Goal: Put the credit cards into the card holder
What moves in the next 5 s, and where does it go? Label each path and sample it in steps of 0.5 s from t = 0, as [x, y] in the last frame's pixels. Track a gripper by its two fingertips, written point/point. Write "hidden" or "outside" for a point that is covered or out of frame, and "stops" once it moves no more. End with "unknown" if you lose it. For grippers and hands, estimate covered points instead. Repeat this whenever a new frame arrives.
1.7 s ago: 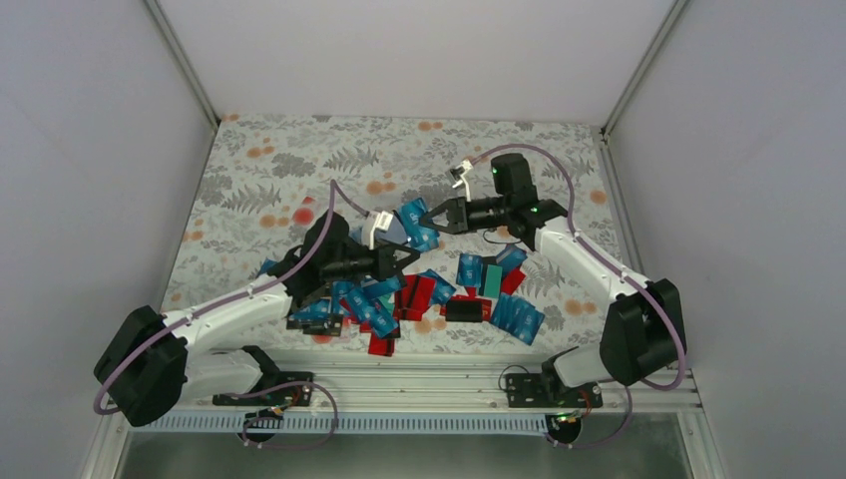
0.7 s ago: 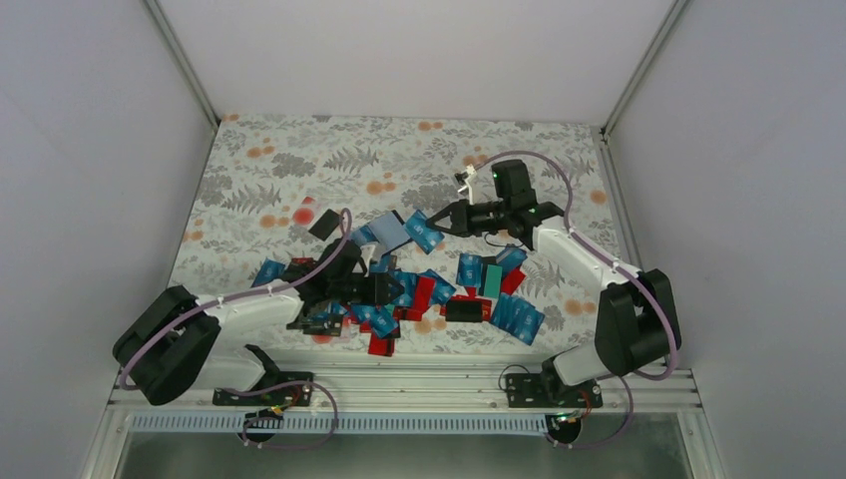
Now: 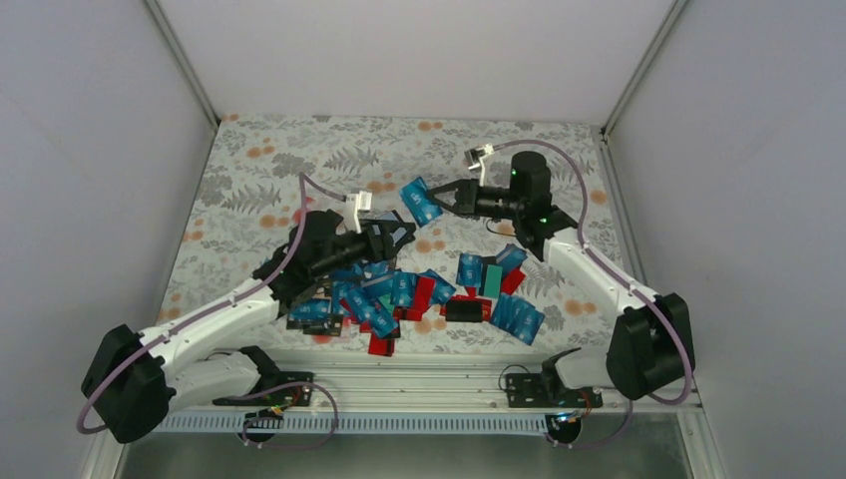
blue credit card: [420, 201] [422, 197] [425, 194] [421, 196] [393, 215] [369, 230] [371, 233] stops
robot's left gripper: [398, 224]/[414, 226] [409, 205]/[416, 207] [418, 202]/[420, 202] [417, 204]/[417, 204] [373, 227]/[373, 227] [364, 231]/[365, 231] [368, 234]/[368, 233] stops
robot's right gripper: [427, 194]/[428, 194] [431, 185]/[432, 185] [433, 186]/[433, 186] [431, 190]/[434, 190] [430, 197]/[445, 199] [420, 209]/[436, 211] [410, 212]/[420, 213] [405, 225]/[410, 225] stops

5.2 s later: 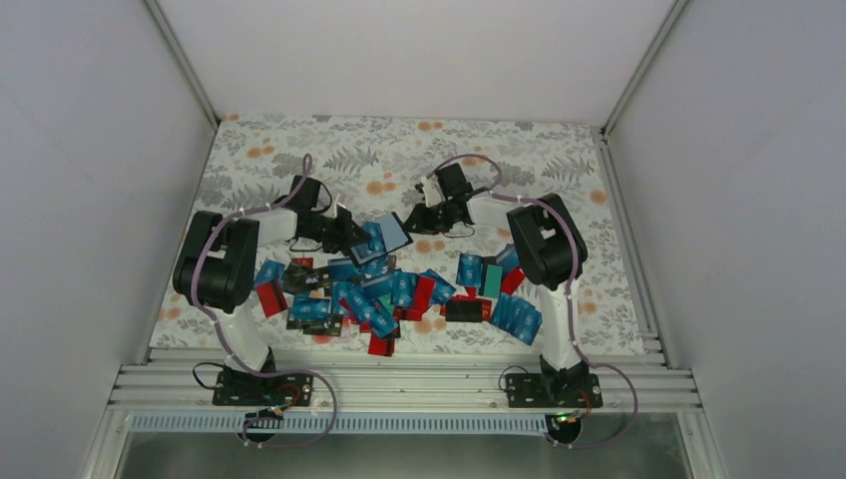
blue credit card: [369, 239] [371, 242] [374, 238] [377, 235] [380, 231] stops
robot's left gripper: [369, 238]/[369, 238] [369, 244]/[370, 243] [372, 238]/[373, 238] [377, 233]/[377, 233] [381, 235]/[381, 234] [382, 234]/[382, 233] [377, 235]/[387, 229] [362, 230]/[382, 222] [333, 222]/[359, 223] [332, 226]/[351, 230] [333, 227]/[341, 230]

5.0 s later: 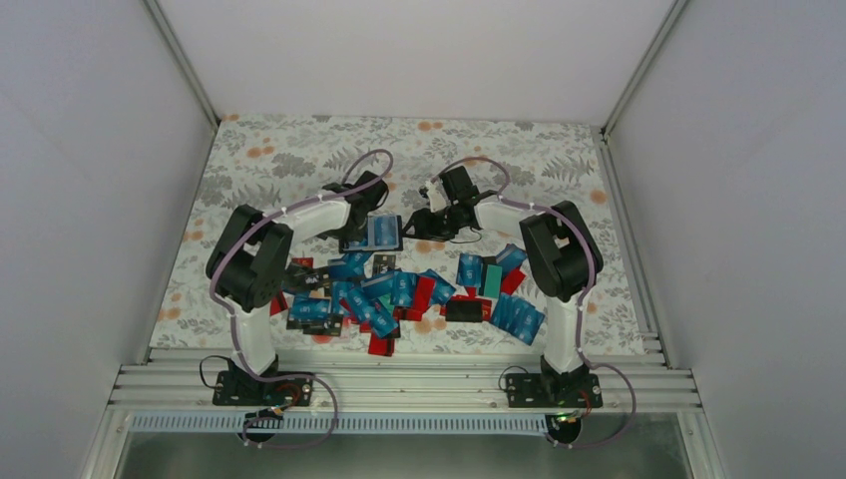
robot's left gripper: [333, 227]/[340, 229] [334, 226]/[335, 226] [343, 229]/[344, 229] [354, 234]/[355, 234] [361, 234]/[362, 235] [368, 231]/[368, 231] [375, 226]/[375, 226] [352, 234]/[353, 234] [338, 242]/[338, 242] [346, 234]/[347, 234] [354, 233]/[355, 233]
robot's right gripper: [402, 234]/[416, 236] [401, 233]/[414, 234] [397, 232]/[411, 235] [389, 231]/[402, 237] [388, 229]/[399, 236] [387, 221]/[398, 226] [385, 222]/[396, 228] [363, 227]/[375, 231] [353, 238]/[365, 241] [353, 241]/[363, 243] [364, 237]/[375, 239]

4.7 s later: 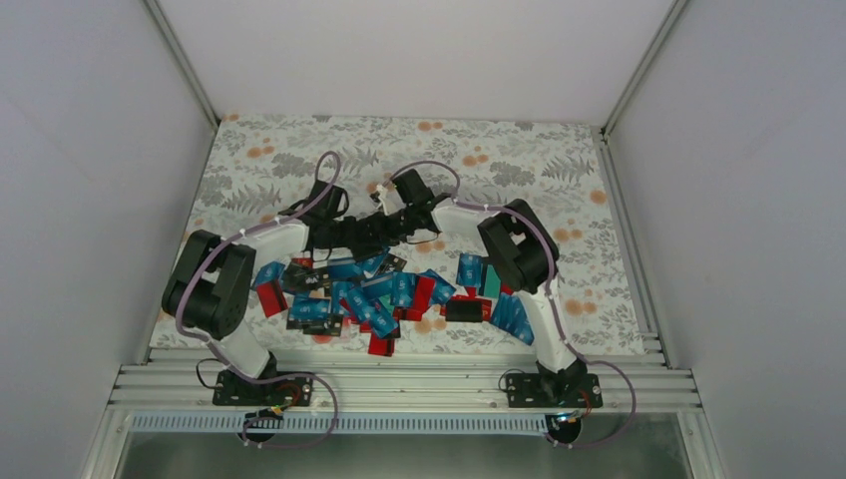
black folding card holder: [366, 237] [373, 235] [379, 233] [393, 237] [402, 239] stops
robot's left gripper: [351, 235]/[352, 235] [357, 231]/[357, 230] [373, 225]/[374, 225] [396, 230]/[397, 231] [397, 231]/[397, 231] [396, 232]/[405, 233] [392, 218]/[403, 220] [379, 237]/[386, 238] [380, 246]/[387, 247] [381, 243]/[389, 244] [331, 173]/[374, 178]
robot's right gripper: [356, 241]/[366, 242] [375, 232]/[387, 234] [387, 236]/[397, 238] [417, 241]/[428, 245] [415, 226]/[423, 228] [409, 234]/[416, 236] [408, 232]/[415, 234] [405, 223]/[412, 225] [405, 225]/[412, 227] [407, 225]/[415, 226] [410, 189]/[420, 189]

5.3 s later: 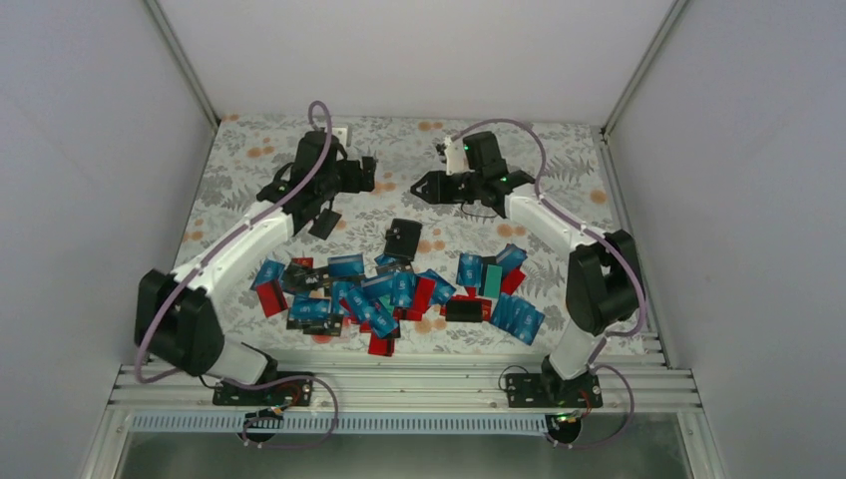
robot's left gripper: [334, 161]/[375, 164] [360, 224]/[380, 227] [373, 241]/[386, 243] [378, 244]/[387, 245] stops
robot's right gripper: [412, 190]/[422, 191] [400, 227]/[410, 229] [396, 230]/[403, 231] stops

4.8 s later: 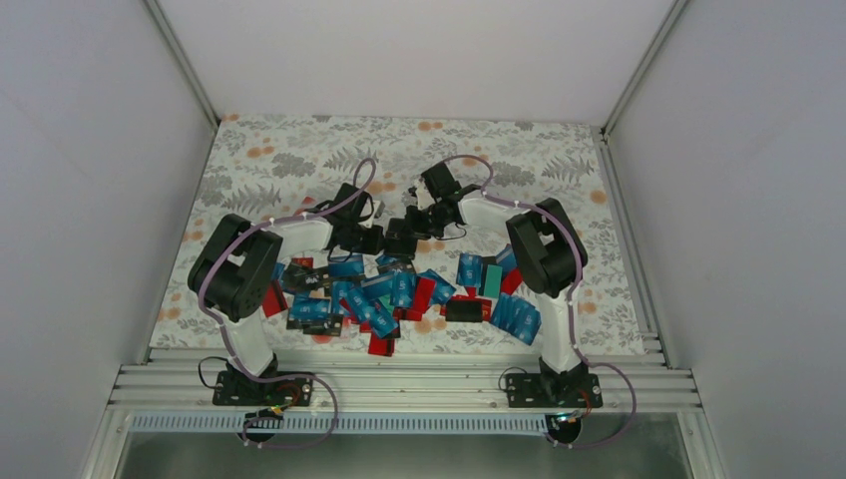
robot's left gripper: [380, 245]/[385, 245] [381, 245]/[386, 246] [382, 223]/[392, 224] [381, 231]/[391, 233] [380, 233]/[391, 234] [382, 229]/[392, 231] [384, 227]/[394, 228] [380, 225]/[394, 228] [380, 233]/[392, 235] stops

